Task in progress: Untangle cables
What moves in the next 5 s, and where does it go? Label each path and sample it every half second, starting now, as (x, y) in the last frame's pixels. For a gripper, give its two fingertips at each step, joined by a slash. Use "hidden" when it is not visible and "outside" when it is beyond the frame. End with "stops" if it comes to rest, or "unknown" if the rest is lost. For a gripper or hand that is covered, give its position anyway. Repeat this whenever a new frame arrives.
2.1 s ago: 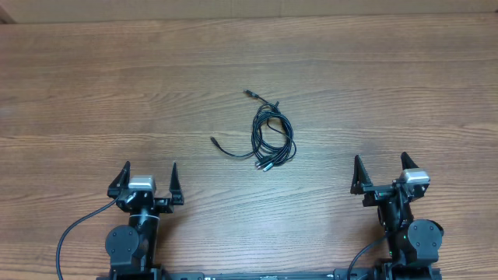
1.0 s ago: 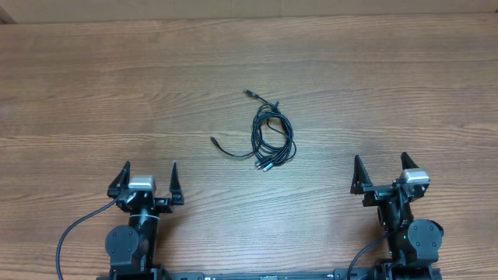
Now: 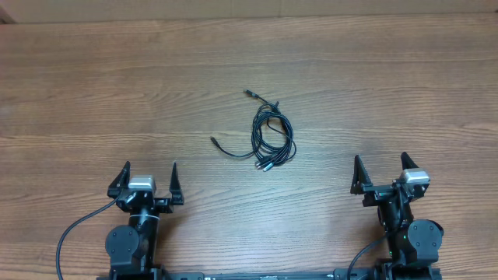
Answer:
thick black cable: (272, 136) (272, 136) (272, 136) (272, 136) (272, 136) (272, 136) (272, 136) (272, 136) (271, 136) (265, 134) (256, 135)
black cable with silver plugs: (272, 138) (272, 138) (272, 138) (272, 138) (272, 138) (272, 138) (272, 138) (272, 138) (272, 138) (268, 131) (260, 122)
thin black USB cable: (270, 134) (270, 134) (270, 134) (270, 134) (270, 134) (270, 134) (270, 134) (270, 134) (270, 134) (266, 130) (258, 130)
robot's left gripper: (131, 163)/(173, 164) (131, 163)/(174, 164) (131, 164)/(173, 164) (132, 171)/(173, 170) (127, 163)/(170, 161) (133, 170)/(174, 163) (145, 148)/(183, 140) (173, 144)/(212, 146) (188, 147)/(224, 151) (194, 144)/(230, 150) (197, 135)/(234, 139)
robot's right gripper: (359, 158)/(402, 154) (359, 158)/(402, 154) (359, 157)/(402, 154) (360, 163)/(403, 160) (362, 153)/(405, 152) (359, 138)/(401, 140) (337, 118)/(373, 116) (286, 131)/(318, 117) (279, 141)/(303, 131) (288, 140)/(288, 140) (267, 84)/(267, 84)

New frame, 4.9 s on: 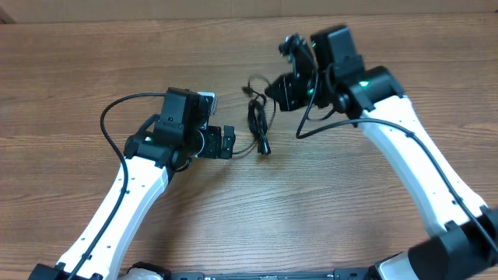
thick black cable: (256, 128) (256, 162) (257, 165) (258, 166) (259, 166) (260, 157) (259, 134) (262, 132) (261, 129) (245, 115) (230, 101)
black cable with silver plugs: (261, 117) (260, 137) (265, 145) (268, 149) (269, 149) (272, 143) (279, 127) (287, 131) (284, 130) (263, 121) (242, 113)
thin black USB cable: (258, 123) (259, 157) (260, 160) (261, 161) (262, 161) (264, 152) (264, 128) (266, 128) (264, 127) (248, 114) (231, 102)
robot's left gripper: (197, 134)/(233, 139) (204, 138)/(234, 140) (209, 142)/(237, 144) (221, 158)/(247, 153) (240, 163)/(256, 158) (244, 162)/(244, 162) (253, 122)/(254, 122) (257, 116)/(257, 116) (263, 114)/(263, 114) (252, 119)/(252, 119) (181, 98)/(181, 98)
robot's right gripper: (271, 94)/(271, 94) (260, 75)/(260, 75) (320, 80)/(349, 80) (321, 90)/(352, 92) (328, 93)/(358, 99) (328, 95)/(358, 102) (303, 104)/(330, 106) (274, 107)/(300, 116) (274, 99)/(282, 105) (298, 99)/(298, 99) (385, 105)/(385, 105)

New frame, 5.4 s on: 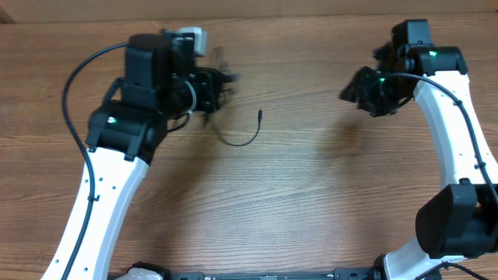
thick black cable: (218, 90) (242, 129) (251, 144) (251, 144) (250, 138) (253, 125) (279, 95) (290, 81) (266, 88) (270, 111) (285, 95)
black cable with silver plugs: (225, 107) (246, 144) (254, 159) (254, 159) (255, 154) (261, 141) (283, 108) (296, 94) (299, 113) (296, 129) (294, 112)
thin black USB cable: (218, 92) (239, 134) (247, 151) (247, 151) (249, 147) (255, 135) (278, 101) (292, 91) (295, 112) (293, 128) (294, 111)
robot's left gripper: (226, 78)/(226, 78) (185, 106)/(216, 105) (200, 118)/(227, 118) (221, 129)/(241, 134) (229, 146)/(229, 146) (244, 103)/(244, 103) (284, 73)/(284, 73) (280, 55)/(280, 55) (196, 36)/(196, 36) (197, 61)/(218, 63) (233, 82)/(257, 85)
robot's right gripper: (340, 100)/(355, 107) (333, 106)/(353, 112) (335, 110)/(358, 116) (335, 110)/(358, 117) (335, 110)/(358, 117) (327, 110)/(352, 116) (291, 111)/(314, 111) (318, 105)/(318, 105) (344, 106)/(344, 106) (300, 95)/(300, 95) (302, 64)/(302, 64)

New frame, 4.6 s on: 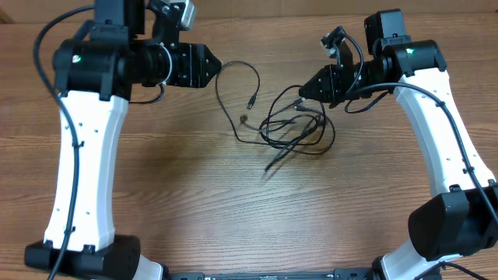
thick black cable: (272, 117) (288, 89) (284, 94) (282, 94) (273, 85) (264, 77) (259, 69) (267, 81) (262, 82) (258, 77) (254, 72)
black cable with silver plugs: (296, 132) (293, 107) (283, 116) (280, 117) (266, 110) (253, 102) (248, 98) (249, 101) (221, 109) (208, 112) (201, 112)
thin black USB cable: (292, 131) (294, 106) (277, 112) (274, 112) (262, 103) (249, 94) (244, 89) (242, 99) (214, 109) (199, 109) (189, 107)
robot's left gripper: (199, 66)/(221, 67) (243, 84)/(267, 89) (261, 52)/(285, 63) (257, 55)/(258, 56) (246, 8)/(247, 9) (255, 4)/(256, 4) outside (230, 43)/(231, 43) (171, 34)/(172, 34) (114, 32)/(115, 32) (78, 38)/(79, 37)
robot's right gripper: (305, 95)/(305, 95) (302, 57)/(302, 57) (294, 59)/(294, 59) (325, 68)/(325, 68) (328, 72)/(354, 77) (285, 82)/(297, 85) (281, 100)/(299, 99) (338, 88)/(340, 88) (419, 81)/(419, 81) (482, 95)/(482, 95) outside

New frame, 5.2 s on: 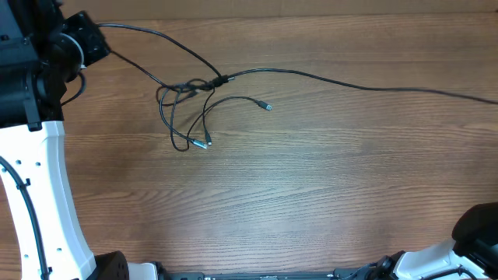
thick black cable: (253, 70) (264, 87) (274, 104) (281, 114) (283, 119) (284, 121) (285, 121) (287, 121) stops
black cable with silver plugs: (198, 113) (209, 126) (219, 139) (228, 149) (235, 154) (240, 160) (245, 166) (247, 168) stops
thin black USB cable: (185, 107) (199, 121) (212, 135) (222, 147) (229, 152) (236, 156) (241, 160) (242, 162) stops
robot's left gripper: (104, 30)/(105, 29) (197, 37)/(198, 37) (196, 74)/(227, 76) (186, 117)/(221, 118) (202, 118)/(232, 132) (194, 124)/(226, 136) (199, 160)/(232, 165) (216, 150)/(245, 153) (231, 161)/(262, 169) (229, 166)/(260, 163) (229, 166)/(252, 161)
robot's right gripper: outside (386, 70)/(412, 78) (344, 93)/(373, 90) (349, 95)/(381, 95) (348, 96)/(381, 95) (349, 96)/(381, 95) (349, 96)/(381, 95) (349, 96)/(382, 95) (356, 96)/(393, 97) stops

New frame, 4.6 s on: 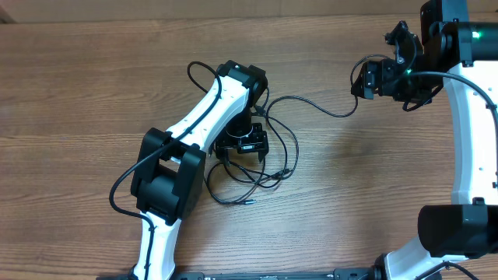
thick black cable: (289, 121) (289, 121) (288, 115) (287, 96) (290, 75) (302, 64) (311, 65) (322, 66) (369, 47) (416, 47) (442, 67)
black cable with silver plugs: (249, 169) (249, 169) (247, 166) (246, 152) (251, 129) (263, 114) (268, 110) (279, 110) (299, 110) (308, 116) (312, 121)
thin black USB cable: (244, 163) (244, 163) (236, 157) (230, 147) (227, 141) (229, 136) (230, 135) (233, 135) (245, 136) (252, 137) (252, 137)
robot's left gripper: (230, 165)/(259, 162) (228, 165)/(250, 160) (230, 165)/(230, 165) (246, 65)/(246, 65) outside outside outside outside (206, 9)/outside (199, 33)/(233, 25) (194, 50)/(226, 46)
robot's right gripper: (356, 96)/(393, 97) (356, 96)/(393, 97) (356, 96)/(393, 97) (344, 88)/(380, 90) (321, 92)/(354, 89) (292, 96)/(321, 77) (271, 69)/(291, 51) (300, 49)/(300, 49) outside outside outside

